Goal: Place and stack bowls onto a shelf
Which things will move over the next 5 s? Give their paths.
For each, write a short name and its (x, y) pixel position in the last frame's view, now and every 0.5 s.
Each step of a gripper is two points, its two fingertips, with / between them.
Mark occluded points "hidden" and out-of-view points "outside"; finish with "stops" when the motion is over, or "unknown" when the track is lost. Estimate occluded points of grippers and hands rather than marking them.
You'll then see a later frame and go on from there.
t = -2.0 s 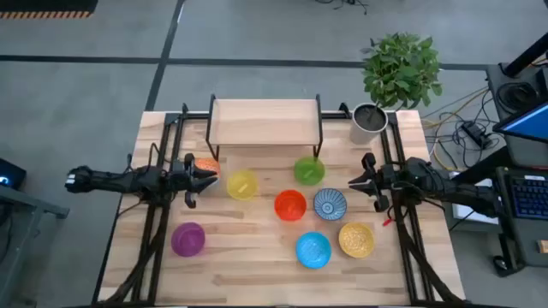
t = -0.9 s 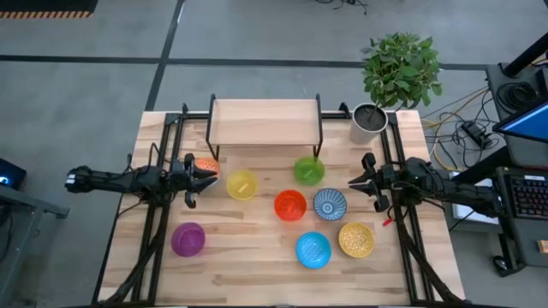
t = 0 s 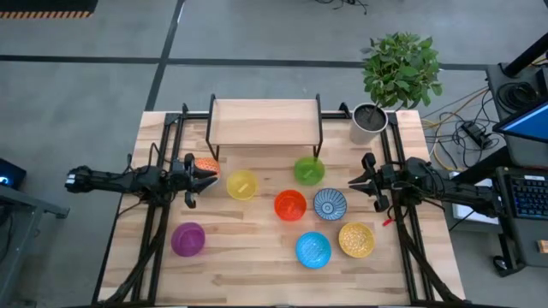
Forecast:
robot's left gripper: (217, 174)/(217, 178) (217, 174)/(217, 178) (202, 160)/(201, 163) (199, 157)/(198, 160) (196, 160)/(195, 164) (190, 148)/(190, 153) (209, 154)/(210, 158) stops
robot's right gripper: (346, 188)/(346, 186) (346, 188)/(346, 186) (348, 185)/(347, 184) (349, 178)/(349, 176) (323, 170)/(323, 168) (303, 173)/(303, 171) (299, 176)/(299, 175) (310, 189)/(311, 188) (313, 198)/(314, 196) (307, 203)/(308, 202) (317, 203)/(318, 202)

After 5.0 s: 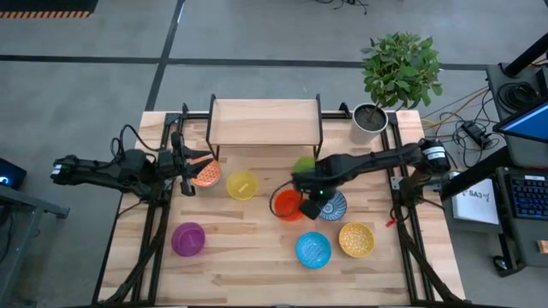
robot's right gripper: (317, 203)/(318, 201) (316, 210)/(321, 204) (317, 217)/(322, 209) (318, 215)/(319, 214) (322, 216)/(322, 215) (300, 208)/(300, 208) (281, 164)/(281, 164) (288, 132)/(288, 132) (290, 130)/(290, 128) (290, 128)/(291, 122) (288, 160)/(288, 153)

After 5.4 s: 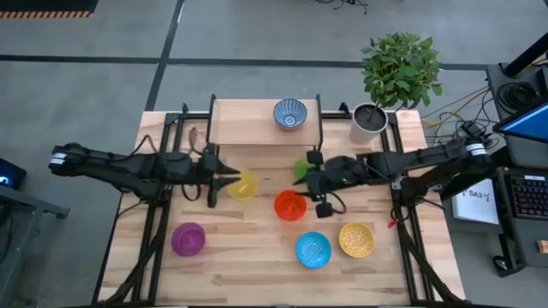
yellow translucent plastic bowl: (242, 185) (242, 185) (242, 185) (243, 184) (243, 184) (243, 179) (241, 153) (238, 127) (237, 111) (234, 114) (232, 115)
robot's left gripper: (241, 175)/(242, 179) (238, 189)/(239, 193) (237, 198)/(237, 202) (238, 195)/(238, 205) (239, 202)/(239, 202) (249, 199)/(249, 199) (246, 143)/(246, 143) (236, 122)/(236, 122) (238, 123)/(238, 123) (238, 127)/(238, 127) (238, 125)/(240, 130)
robot's right gripper: (294, 192)/(293, 185) (311, 195)/(310, 188) stops

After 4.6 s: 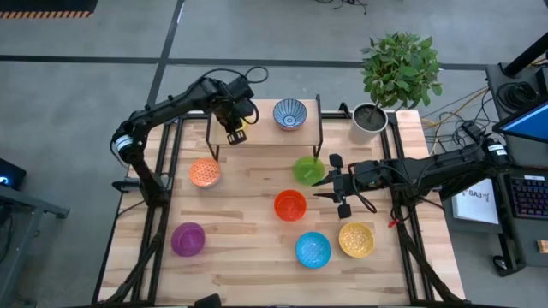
yellow patterned ceramic bowl: (356, 240) (356, 240) (356, 240) (356, 240) (356, 240) (356, 240) (356, 240) (356, 239) (356, 236) (355, 226) (347, 205)
robot's left gripper: (237, 128)/(237, 128) (238, 124)/(240, 129) (255, 144)/(257, 150) (247, 150)/(249, 157) (234, 155)/(235, 162) stops
robot's right gripper: (313, 194)/(312, 187) (313, 194)/(312, 187) (312, 194)/(311, 188) (298, 188)/(298, 183) (301, 190)/(302, 187) (329, 224)/(334, 221) (338, 242)/(347, 239) (338, 240)/(345, 237) (336, 238)/(343, 235) (339, 238)/(340, 237) (340, 229)/(340, 229)

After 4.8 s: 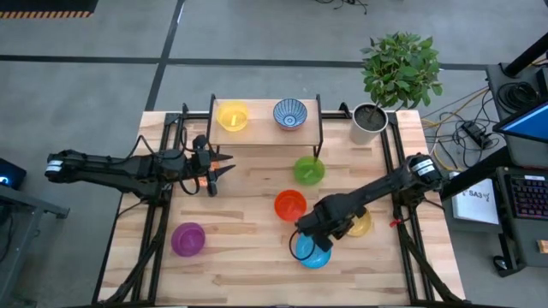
yellow patterned ceramic bowl: (355, 222) (335, 180) (315, 138) (295, 96) hidden hidden hidden hidden hidden hidden (290, 109)
robot's right gripper: (342, 234)/(343, 233) (318, 214)/(318, 213) (302, 157)/(302, 157) (288, 119)/(288, 119) (290, 123)/(290, 123) (290, 122)/(290, 122) (290, 124)/(290, 118) (281, 132)/(281, 128) (266, 117)/(266, 117) (269, 115)/(269, 115) (271, 118)/(271, 118)

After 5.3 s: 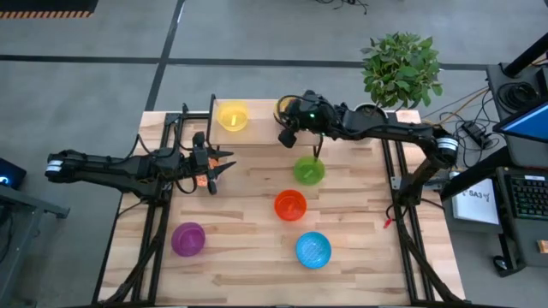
robot's left gripper: (234, 154)/(236, 160) (234, 153)/(236, 160) (234, 153)/(236, 160) (234, 155)/(235, 162) (235, 175)/(236, 179) (238, 209)/(239, 213) (201, 224)/(201, 228) (189, 225)/(189, 231) (190, 225)/(189, 232) (195, 217)/(194, 226) (198, 221)/(197, 229)
robot's right gripper: (280, 113)/(280, 113) (296, 116)/(296, 116) (296, 115)/(296, 115) (299, 155)/(299, 155) (307, 182)/(307, 182) stops

